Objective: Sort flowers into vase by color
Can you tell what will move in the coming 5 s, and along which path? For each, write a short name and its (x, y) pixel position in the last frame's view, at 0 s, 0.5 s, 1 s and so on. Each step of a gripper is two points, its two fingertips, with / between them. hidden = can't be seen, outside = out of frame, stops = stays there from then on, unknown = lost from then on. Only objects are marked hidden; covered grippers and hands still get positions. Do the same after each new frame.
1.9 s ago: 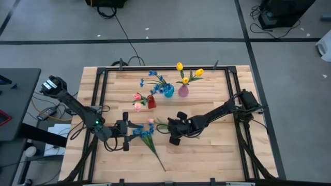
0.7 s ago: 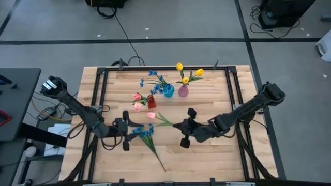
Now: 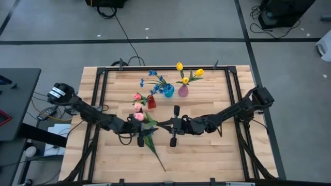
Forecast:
pink tulip: (147, 120) (146, 120) (146, 120) (143, 120) (134, 116) (142, 117) (146, 114) (148, 109) (150, 105) (152, 101) (155, 98)
pink tulip: (141, 98) (141, 98) (141, 98) (141, 98) (138, 94) (138, 94) (138, 94) (138, 93) (139, 93) (141, 91) (144, 91)
pale pink tulip: (140, 104) (140, 104) (140, 104) (138, 103) (127, 99) (128, 102) (129, 103) (129, 104) (129, 105) (129, 101) (130, 99)
robot's left gripper: (158, 122)/(158, 128) (161, 120)/(161, 125) (161, 122)/(161, 125) (158, 123)/(158, 123) (146, 112)/(146, 112) (149, 113)/(149, 113) (150, 110)/(150, 110) (151, 106)/(151, 106) (152, 99)/(152, 99) (152, 98)/(152, 98) (154, 100)/(155, 100)
robot's right gripper: (157, 124)/(157, 124) (156, 123)/(156, 123) (156, 123)/(156, 122) (159, 127)/(159, 123) (170, 125)/(171, 121) (171, 115)/(172, 113) (177, 102)/(177, 101) (182, 89)/(182, 87) stops

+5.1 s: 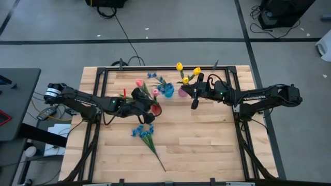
pink tulip: (155, 98) (157, 102) (156, 102) (154, 101) (154, 103) (161, 105) (167, 104) stops
pink tulip: (144, 90) (146, 96) (145, 96) (142, 96) (143, 95) stops
red vase: (156, 109) (157, 114) stops
loose blue flower sprig: (159, 84) (162, 87) stops
robot's left gripper: (155, 102)/(155, 102) (157, 108)/(158, 108) (158, 108)/(158, 108) (155, 107)/(156, 109) (154, 106)/(156, 112) (154, 107)/(156, 112) (157, 111)/(158, 117) (158, 126)/(156, 133) (142, 146)/(139, 152) (139, 152)/(136, 159) (136, 146)/(133, 153)
robot's right gripper: (181, 88)/(181, 86) (181, 89)/(181, 87) (180, 90)/(181, 89) (180, 90)/(181, 89) (180, 91)/(181, 89) (180, 91)/(181, 89) (180, 91)/(181, 89) (180, 91)/(181, 89) (180, 97)/(180, 95) (181, 115)/(181, 114) (170, 138)/(170, 137)

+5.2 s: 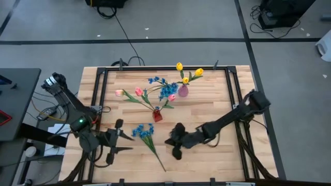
robot's left gripper: (135, 140)/(133, 148) (135, 132)/(135, 139) (135, 129)/(135, 137) stops
robot's right gripper: (166, 142)/(166, 142) (158, 152)/(158, 151) (157, 156)/(157, 154) (157, 159)/(158, 156) (154, 159)/(155, 156) (154, 154)/(155, 152) (157, 153)/(157, 153) (170, 148)/(170, 148) (157, 156)/(158, 151) (160, 156)/(160, 150) (168, 150)/(168, 146)

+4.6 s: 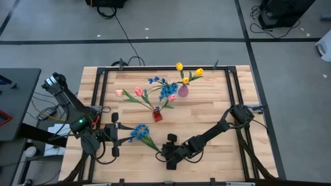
dense blue flower bunch: (146, 139) (153, 135) (153, 142) (154, 142) (154, 142) (154, 142) (154, 143) (151, 140) (145, 129) (141, 126) (141, 127)
robot's left gripper: (135, 129)/(135, 136) (134, 129)/(135, 136) (134, 129)/(135, 137) (137, 135)/(137, 142) (136, 142)/(136, 150) (136, 142)/(136, 150) (136, 142)/(135, 150) (137, 141)/(136, 148) (147, 133)/(148, 139) (160, 131)/(161, 138) (165, 130)/(165, 136)
robot's right gripper: (161, 155)/(161, 149) (170, 150)/(170, 147) (174, 147)/(174, 147) (182, 139)/(182, 139) (168, 146)/(169, 143) (167, 149)/(167, 143) (170, 148)/(170, 143) (172, 141)/(172, 141) (172, 127)/(172, 126) (160, 131)/(160, 131) (158, 132)/(158, 132)

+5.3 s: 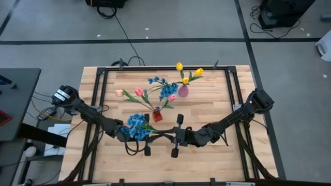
pink tulip: (168, 103) (168, 103) (168, 103) (168, 103) (168, 102) (183, 104) (201, 103) (214, 97) (211, 97) (209, 104) (207, 111)
pink tulip: (144, 97) (144, 97) (144, 97) (144, 97) (144, 97) (159, 99) (177, 98) (192, 88) (191, 90) (193, 92) (195, 93)
pale pink tulip: (130, 98) (130, 98) (130, 98) (130, 98) (130, 98) (145, 102) (164, 101) (186, 87) (186, 92) (188, 93) (189, 93)
red vase: (157, 116) (157, 116) (157, 116) (157, 116) (157, 116) (171, 117) (187, 117) (195, 111) (193, 112) (193, 115) (193, 117)
dense blue flower bunch: (141, 128) (133, 128) (124, 127) (115, 126) (106, 124) (104, 123) (111, 121) (135, 112) (137, 98) (131, 86) (123, 61)
robot's left gripper: (165, 132)/(165, 134) (159, 129)/(159, 130) (144, 124)/(144, 124) (135, 121)/(135, 122) (134, 122)/(134, 123) (133, 122)/(133, 123) (135, 119)/(135, 120) (152, 111)/(152, 112) (152, 102)/(152, 103) (151, 92)/(151, 93) (147, 70)/(148, 71)
robot's right gripper: (158, 132)/(159, 131) (167, 128)/(170, 121) (165, 119)/(168, 114) (156, 119)/(160, 109) (153, 115)/(155, 108) (162, 117)/(163, 112) (186, 116)/(188, 110) (194, 107)/(197, 102) (192, 112)/(196, 105) (193, 117)/(196, 110) (194, 121)/(197, 113)

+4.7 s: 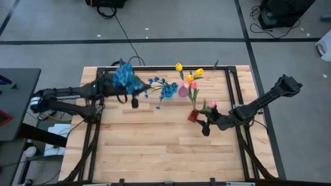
pink tulip: (208, 107) (206, 114) (205, 118) (203, 120) stops
dense blue flower bunch: (128, 79) (119, 50) (140, 42) (150, 49) (155, 55) (158, 60) (162, 69) (164, 74) stops
loose blue flower sprig: (163, 89) (163, 89) (163, 89) (163, 89) (165, 91) (163, 91) (163, 93) (164, 95) (166, 95) (170, 94) (173, 93)
robot's left gripper: (151, 86)/(151, 86) (147, 65)/(147, 66) (156, 63)/(156, 64) (161, 71)/(161, 72) (166, 78)/(166, 79) (166, 81)/(166, 81) (166, 88)/(166, 89) (166, 89)/(166, 91) (163, 85)/(162, 90) (156, 81)/(155, 86) (147, 78)/(148, 84)
robot's right gripper: (193, 119)/(196, 112) (194, 122)/(197, 114) (195, 123)/(197, 115) (195, 121)/(198, 113) (200, 122)/(203, 111) (202, 118)/(205, 109) (202, 118)/(205, 108) (202, 117)/(205, 108) (203, 115)/(206, 107) (207, 110)/(210, 103) (212, 101)/(213, 95)

